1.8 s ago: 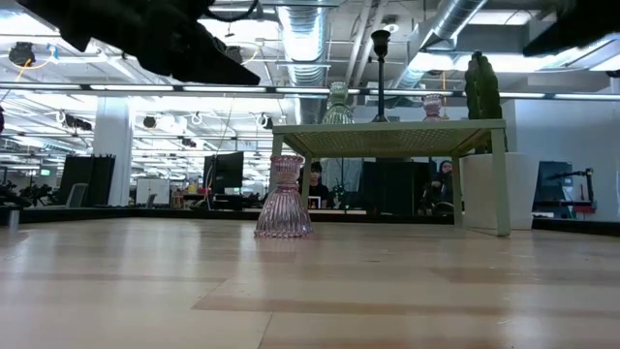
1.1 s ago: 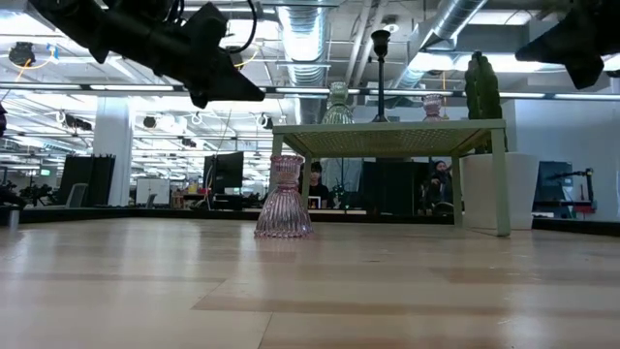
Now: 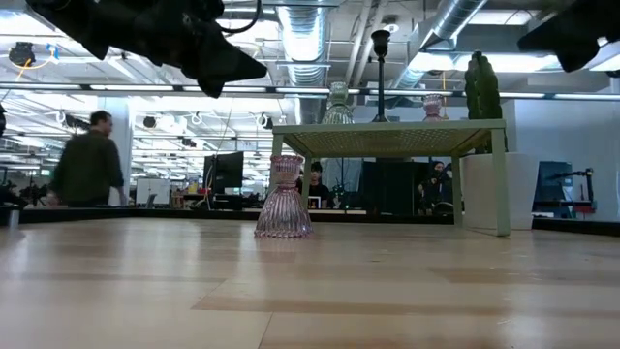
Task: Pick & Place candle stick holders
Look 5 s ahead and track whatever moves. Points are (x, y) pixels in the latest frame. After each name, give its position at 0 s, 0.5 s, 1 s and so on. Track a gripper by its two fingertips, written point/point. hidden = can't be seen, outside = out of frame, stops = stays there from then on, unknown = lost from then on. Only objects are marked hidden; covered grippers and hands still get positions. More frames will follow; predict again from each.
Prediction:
pink ribbed glass candle holder: (284, 197) (284, 197) (284, 197) (284, 197) (289, 197) (299, 197) (308, 197) stops
robot's left gripper: (266, 75)/(266, 75) (237, 142)/(237, 142) (232, 159)/(232, 159) (259, 197)/(259, 197) (271, 202)/(271, 202) (294, 180)/(294, 180) (294, 199)/(294, 199) (246, 164)/(246, 164) (230, 157)/(230, 157) (224, 156)/(224, 156) (220, 155)/(220, 155)
robot's right gripper: (521, 43)/(521, 43) (509, 38)/(509, 38) (511, 41)/(511, 41) (512, 39)/(512, 39) (518, 52)/(518, 52) (489, 91)/(489, 91) (431, 119)/(431, 119) (382, 150)/(382, 150) (352, 153)/(352, 153) (344, 155)/(346, 157) (317, 175)/(336, 187)

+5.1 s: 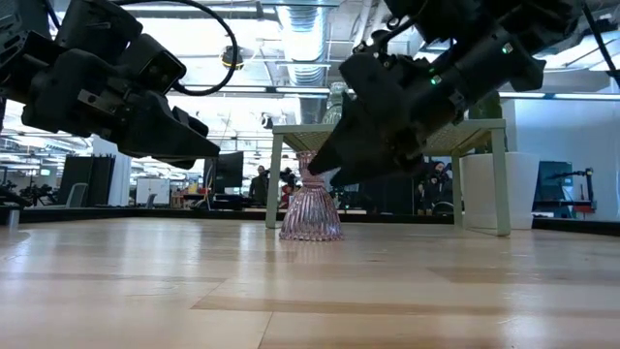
pink ribbed glass candle holder: (311, 197) (311, 197) (321, 178) (338, 147) (355, 115) (389, 89) (433, 65) (436, 90) (439, 101) (435, 100) (433, 100)
robot's right gripper: (312, 169)/(332, 183) (296, 160)/(316, 177) (270, 180)/(292, 192) (278, 182)/(289, 189) (300, 130)/(309, 140) (367, 32)/(372, 47) (405, 51)/(411, 60) (408, 87)/(416, 92) (411, 100)/(420, 105) (409, 100)/(425, 108) (412, 81)/(427, 90)

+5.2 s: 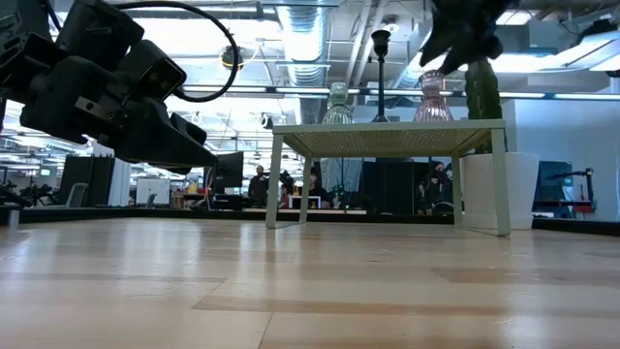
robot's left gripper: (215, 164)/(215, 164) (215, 164)/(215, 164) (220, 154)/(220, 154) (227, 122)/(227, 122) (236, 97)/(236, 97) (235, 97)/(234, 97) (238, 93)/(238, 92) stops
robot's right gripper: (421, 67)/(434, 78) (433, 6)/(440, 25) outside (517, 20)/(517, 20) (553, 48)/(553, 48) outside (606, 80)/(606, 80) (618, 60)/(618, 60) outside outside outside

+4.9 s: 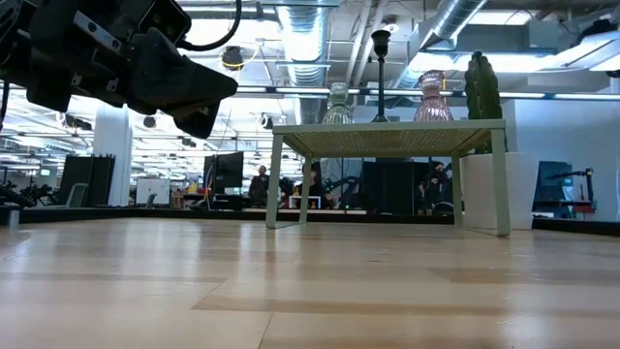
clear ribbed glass candle holder: hidden hidden hidden hidden hidden hidden (572, 167) (448, 105) (388, 75) (371, 66) (370, 76)
robot's left gripper: (239, 90)/(238, 90) (239, 90)/(238, 90) (239, 90)/(238, 90) (239, 90)/(238, 90) (239, 90)/(238, 90) (239, 91)/(238, 90) (239, 91)/(238, 90) (219, 122)/(219, 121) (216, 108)/(215, 108) (263, 39)/(259, 34) (264, 41)/(249, 24)
robot's right gripper: outside outside outside outside outside outside (553, 146)/(525, 164) (414, 54)/(408, 73) (357, 67)/(359, 83) (348, 44)/(347, 61) (357, 45)/(354, 62)

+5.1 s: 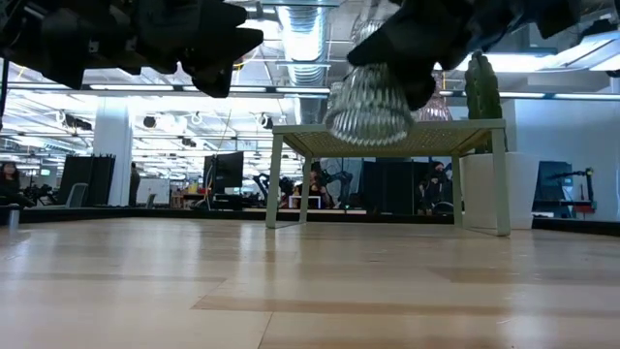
clear ribbed glass candle holder: (370, 80) (324, 122) (322, 129) (321, 137) (325, 151) (331, 159) (314, 180) (304, 193) (313, 194) stops
robot's left gripper: (265, 39)/(250, 23) (273, 64)/(270, 51) (298, 88)/(298, 85) (290, 100)/(290, 97) (278, 122)/(278, 122) (244, 160)/(243, 160) (224, 173)/(224, 173) (225, 171)/(224, 171) (225, 171)/(225, 170) (251, 161)/(246, 159) (296, 182)/(289, 179)
robot's right gripper: (353, 60)/(350, 76) (304, 103)/(304, 114) (299, 122)/(301, 130) (300, 120)/(301, 128) (302, 139)/(305, 146) (307, 149)/(311, 155) (277, 182)/(283, 186) (281, 188)/(289, 198) (328, 145)/(329, 160) (420, 122)/(409, 137) (456, 142)/(455, 142)

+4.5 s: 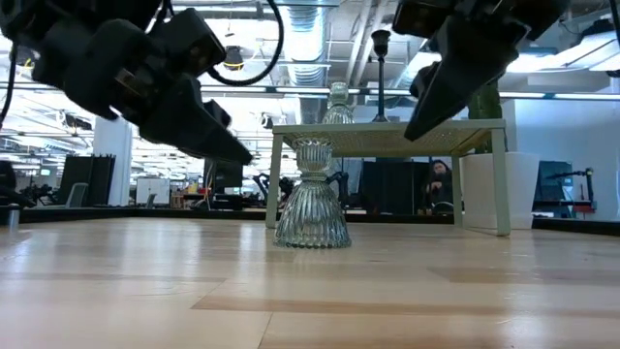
clear ribbed glass candle holder: (313, 194) (313, 194) (313, 194) (314, 194) (311, 191) (289, 180) (294, 133) (299, 86) (304, 87) (308, 100) (309, 103)
robot's left gripper: (251, 161)/(246, 159) (296, 182)/(289, 179) (338, 192)/(336, 187) (345, 198)/(344, 195) (347, 192)/(347, 190) (317, 161)/(316, 159) (300, 49)/(302, 42) (311, 57)/(316, 51) (323, 98)/(329, 93) stops
robot's right gripper: (420, 122)/(409, 137) (456, 142)/(455, 142) (462, 135)/(462, 135) (458, 134)/(458, 134) (455, 133)/(455, 133) (464, 143)/(464, 143) (475, 185)/(475, 185) (481, 189)/(481, 189) (487, 185)/(487, 185) stops

